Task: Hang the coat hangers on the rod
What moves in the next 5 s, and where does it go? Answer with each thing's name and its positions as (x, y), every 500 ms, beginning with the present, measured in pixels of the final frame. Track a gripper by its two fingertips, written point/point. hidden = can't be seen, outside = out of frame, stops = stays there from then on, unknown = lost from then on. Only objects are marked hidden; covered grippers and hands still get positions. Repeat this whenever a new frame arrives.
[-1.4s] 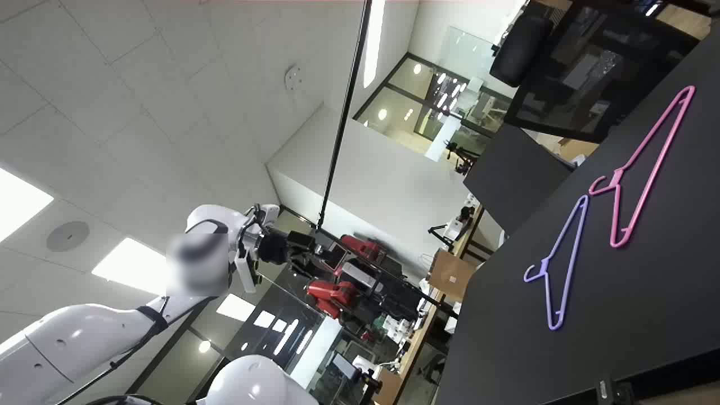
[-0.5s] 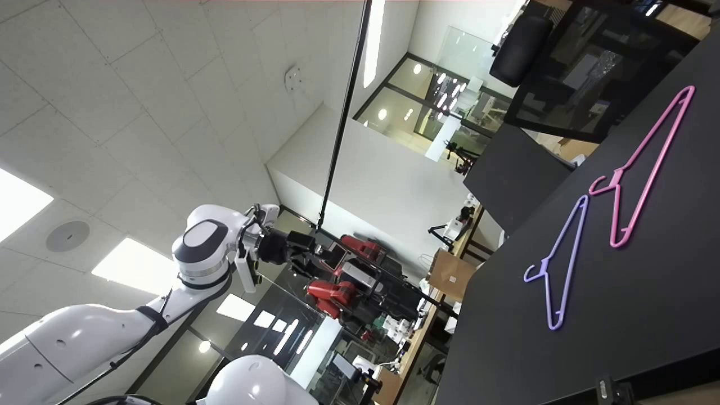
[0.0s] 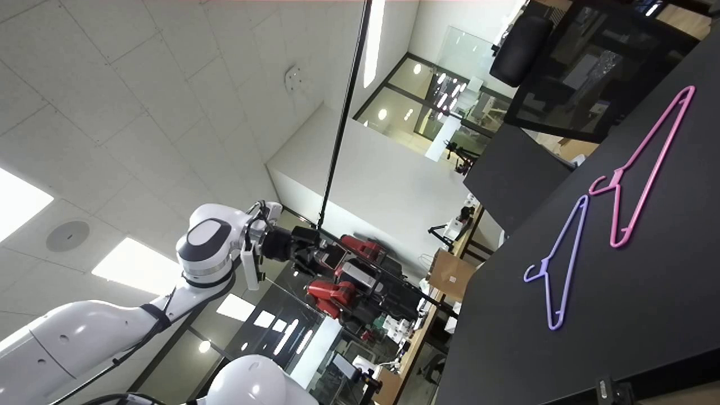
gripper: (337, 251)/(333, 273) (388, 231)/(377, 257) (442, 234)/(425, 260) (461, 239)/(443, 264) (461, 239)/(442, 264) (462, 238)/(443, 264) (484, 251)/(464, 274) (511, 269)/(490, 292) (537, 281)/(514, 302) (553, 293)/(528, 313) (552, 294)/(539, 305)

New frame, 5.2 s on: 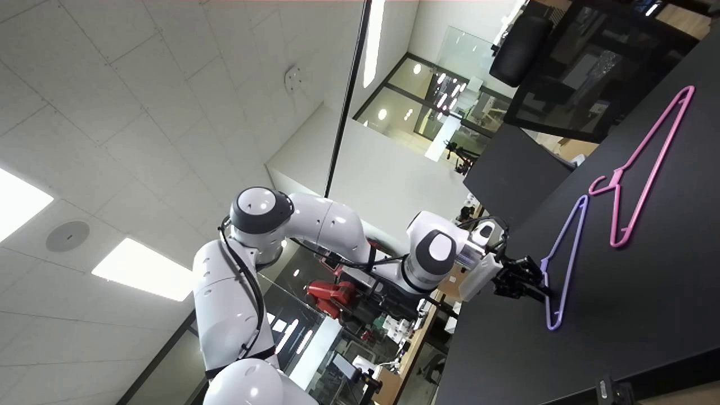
purple coat hanger: (559, 266) (549, 258) (539, 251) (507, 233) (483, 225) (464, 222) (446, 220) (441, 219) (424, 211) (402, 196) (380, 177)
gripper: (551, 292)/(543, 298) (549, 292)/(547, 294) (528, 280)/(526, 281) (493, 257)/(490, 257) (461, 244)/(458, 244) (435, 238)/(432, 238) (431, 237)/(428, 237) (431, 238)/(428, 237) (417, 232)/(415, 232) (392, 215)/(390, 215) (372, 195)/(370, 195)

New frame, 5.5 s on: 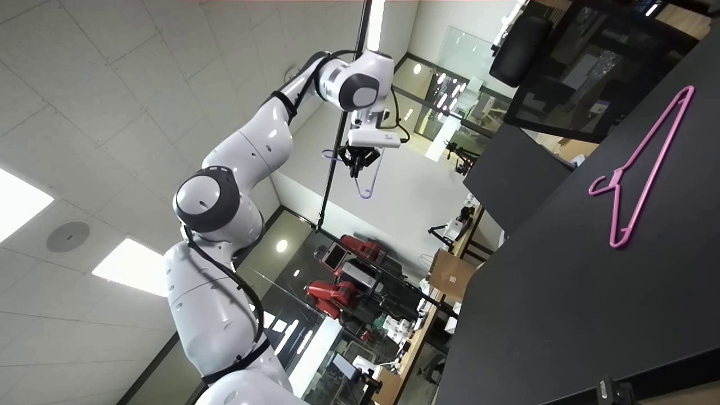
purple coat hanger: (364, 159) (363, 155) (363, 154) (364, 154) (364, 153) (364, 150) (363, 146) stops
gripper: (356, 177)/(354, 177) (356, 173)/(353, 173) (356, 173)/(354, 173) (356, 172)/(353, 172) (359, 172)/(357, 172) (359, 167)/(356, 167) (358, 162)/(356, 162) (361, 158)/(359, 158) (368, 154)/(365, 154) (374, 147)/(357, 147) (383, 124)/(356, 132)

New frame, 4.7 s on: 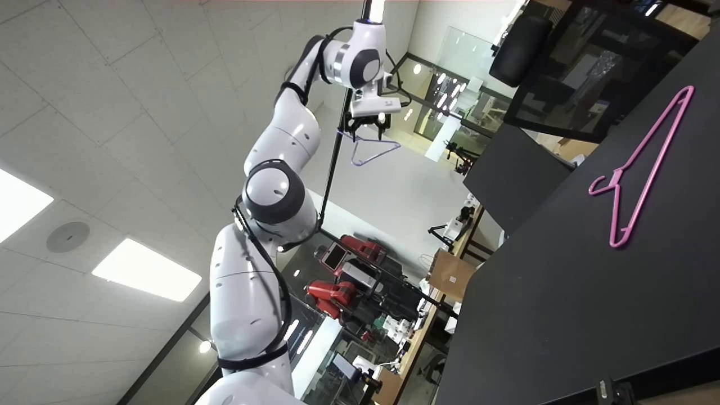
gripper: (379, 139)/(356, 141) (395, 112)/(369, 123) (444, 90)/(420, 111) (462, 93)/(436, 115) (462, 93)/(436, 115) (472, 88)/(447, 112) (541, 89)/(512, 116) (584, 147)/(549, 171) (582, 160)/(546, 185) (591, 163)/(555, 189) (616, 175)/(578, 200)

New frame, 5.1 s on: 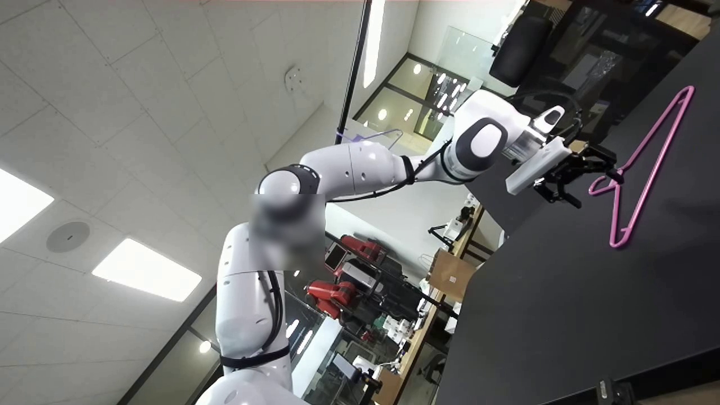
pink coat hanger: (639, 172) (639, 172) (641, 171) (643, 169) (627, 177) (607, 187) stops
gripper: (622, 181)/(583, 205) (638, 196)/(600, 214) (636, 198)/(616, 208) (626, 201)/(621, 204) (607, 206)/(601, 208) (549, 192)/(544, 193) (499, 188)/(493, 188) (544, 181)/(519, 188) (579, 184)/(545, 202) (597, 198)/(567, 219) (599, 214)/(584, 225)

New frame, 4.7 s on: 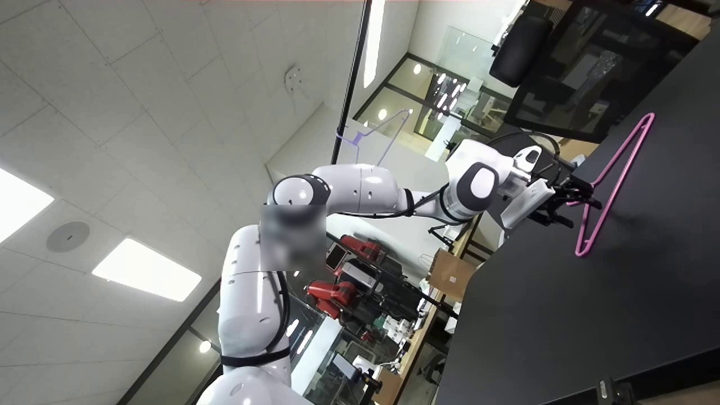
pink coat hanger: (605, 188) (605, 187) (601, 185) (565, 181) (519, 166) (478, 144) (451, 132) (432, 126) (420, 121) (411, 117) (411, 117)
gripper: (600, 206)/(574, 224) (598, 215)/(588, 223) (594, 219)/(591, 221) (552, 209)/(549, 210) (507, 190)/(504, 191) (470, 163)/(467, 164) (440, 153)/(437, 153) (422, 141)/(419, 141) (410, 134)/(406, 134) (404, 130)/(401, 131) (404, 130)/(401, 131)

